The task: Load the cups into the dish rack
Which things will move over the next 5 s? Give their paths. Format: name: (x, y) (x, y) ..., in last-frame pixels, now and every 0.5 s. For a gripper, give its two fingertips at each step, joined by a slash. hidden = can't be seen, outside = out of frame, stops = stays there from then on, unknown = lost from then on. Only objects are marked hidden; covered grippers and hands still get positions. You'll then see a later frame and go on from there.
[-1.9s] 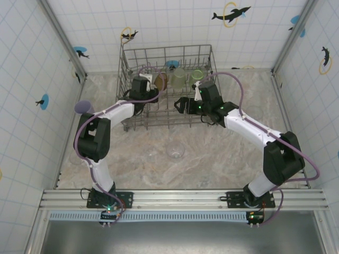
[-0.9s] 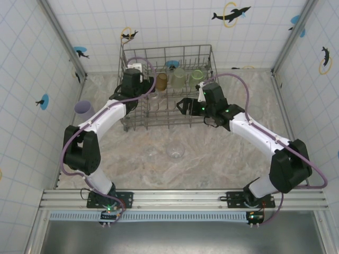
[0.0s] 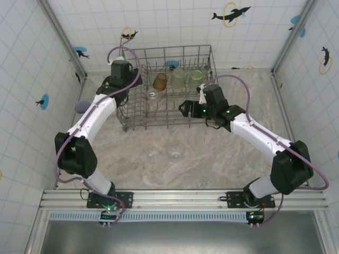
purple plastic cup: (87, 112) (87, 112) (87, 112) (87, 112) (86, 111) (85, 108) hidden hidden hidden (90, 97) (95, 89)
robot's left gripper: (117, 79)/(136, 73) (97, 89)/(115, 81) (84, 99)/(100, 88) (77, 106)/(92, 95) (84, 107)/(95, 100) (89, 104)/(89, 104) (91, 109)/(91, 109) (93, 107)/(93, 106) (93, 102)/(93, 102) (96, 97)/(96, 97) (97, 87)/(97, 86)

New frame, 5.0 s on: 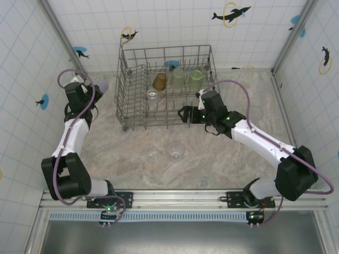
purple plastic cup: (95, 89) (99, 81) (102, 74) (105, 67) (123, 66) (142, 69) (159, 74) (165, 74) (170, 76) (173, 78) (173, 79)
robot's left gripper: (97, 87)/(97, 86) (97, 78)/(97, 78) (102, 76)/(103, 75) (104, 68)/(104, 68) (122, 66)/(122, 66) (140, 72)/(140, 72) (154, 75)/(155, 75) (160, 76)/(160, 76) (164, 77)/(164, 77) (166, 78)/(166, 78) (166, 80)/(167, 80)
robot's right gripper: (179, 113)/(196, 114) (178, 113)/(194, 113) (176, 112)/(193, 113) (176, 112)/(193, 113) (174, 102)/(190, 104) (178, 82)/(191, 89) (176, 73)/(186, 82) (175, 71)/(184, 82) (177, 66)/(183, 79) (178, 67)/(181, 77) (180, 68)/(183, 78)

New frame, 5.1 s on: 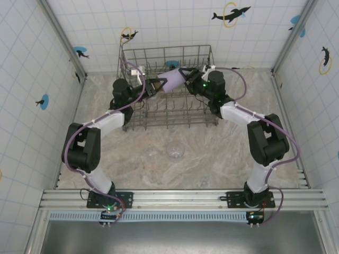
purple plastic cup: (173, 79) (176, 82) (180, 84) (178, 81) (181, 86) (180, 87) (179, 92) (177, 97) stops
robot's left gripper: (166, 81)/(167, 80) (160, 86)/(166, 83) (150, 86)/(161, 83) (132, 87)/(148, 84) (127, 88)/(145, 86) (124, 89)/(143, 87) (122, 92)/(140, 90) (121, 92)/(139, 88) (122, 91)/(139, 88) (121, 90)/(138, 87) (120, 90)/(137, 86)
robot's right gripper: (180, 69)/(183, 78) (183, 70)/(187, 79) (187, 73)/(194, 81) (181, 68)/(192, 72) (180, 73)/(193, 76) (176, 73)/(189, 75) (172, 77)/(185, 77) (171, 81)/(183, 80) (168, 82)/(183, 81) (166, 83)/(184, 82) (170, 75)/(190, 76)

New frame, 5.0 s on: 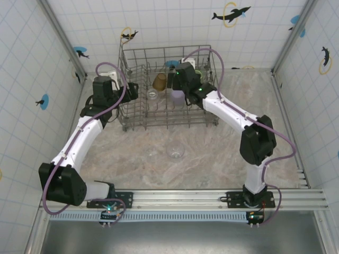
purple plastic cup: (177, 98) (176, 96) (171, 101) stops
grey wire dish rack: (167, 88) (166, 88) (159, 92) stops
amber cup: (160, 82) (159, 83) (155, 87) stops
pale frosted tumbler: (177, 78) (177, 79) (173, 84) stops
green translucent cup: (195, 80) (195, 81) (191, 88) stops
small clear glass: (153, 96) (151, 96) (145, 99) stops
robot's left gripper: (120, 90)/(137, 86) (115, 93)/(132, 86) (107, 98)/(124, 87) (113, 90)/(129, 79) (93, 90)/(111, 78) (82, 102)/(99, 89) (76, 113)/(93, 100) (74, 132)/(89, 118) (81, 150)/(95, 135) (87, 155)/(95, 146) (88, 149)/(88, 149)
robot's right gripper: (170, 76)/(190, 77) (183, 92)/(202, 93) (198, 101)/(217, 104) (198, 104)/(216, 106) (193, 105)/(210, 108) (192, 100)/(210, 102) (198, 97)/(216, 100) (198, 86)/(217, 88) (199, 88)/(218, 91) stops

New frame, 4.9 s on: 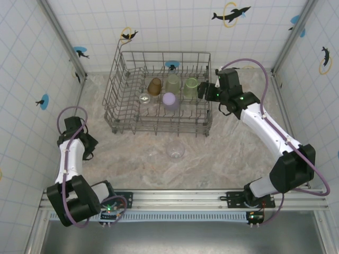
tall clear tumbler: (78, 157) hidden hidden (75, 106) (79, 98) (83, 89) (87, 85) (102, 84) (120, 84) (138, 83) (145, 81)
robot's left gripper: (88, 150)/(89, 150) (79, 134)/(79, 133) (74, 117)/(74, 117) (75, 106)/(75, 106) (79, 96)/(79, 96) (82, 88)/(82, 87) (87, 84)/(88, 84) (114, 82)/(114, 82) (126, 82)/(126, 82) (137, 83)/(137, 83) (144, 82)/(144, 82)
robot's right gripper: (198, 88)/(217, 91) (194, 91)/(212, 94) (192, 94)/(210, 96) (188, 95)/(206, 97) (182, 98)/(200, 100) (178, 99)/(195, 100) (173, 96)/(190, 98) (167, 92)/(182, 94) (160, 87)/(173, 91) (154, 80)/(163, 85) (152, 77)/(159, 84)

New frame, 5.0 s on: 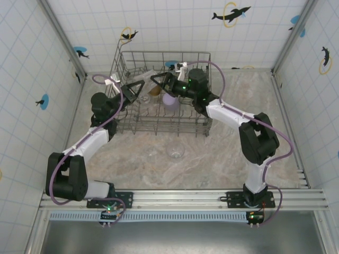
tall clear tumbler: (145, 81) (148, 79) (149, 79) (151, 80) (151, 82) (144, 81) (136, 85) (128, 90) (124, 97) (122, 101) (121, 103)
robot's left gripper: (143, 82)/(144, 82) (146, 80)/(146, 79) (147, 79)/(147, 79) (147, 81)/(149, 77) (134, 82)/(143, 73) (114, 77)/(128, 67) (97, 81)/(112, 70) (93, 83)/(109, 73) (91, 92)/(108, 82) (87, 93)/(103, 83) (87, 94)/(103, 84)
robot's right gripper: (152, 77)/(159, 84) (152, 72)/(157, 80) (154, 71)/(158, 77) (155, 73)/(158, 79) (155, 76)/(160, 80) (144, 75)/(152, 76) (131, 84)/(141, 81) (123, 92)/(132, 85) (120, 97)/(129, 89) (116, 103)/(125, 95) (116, 105)/(125, 97)

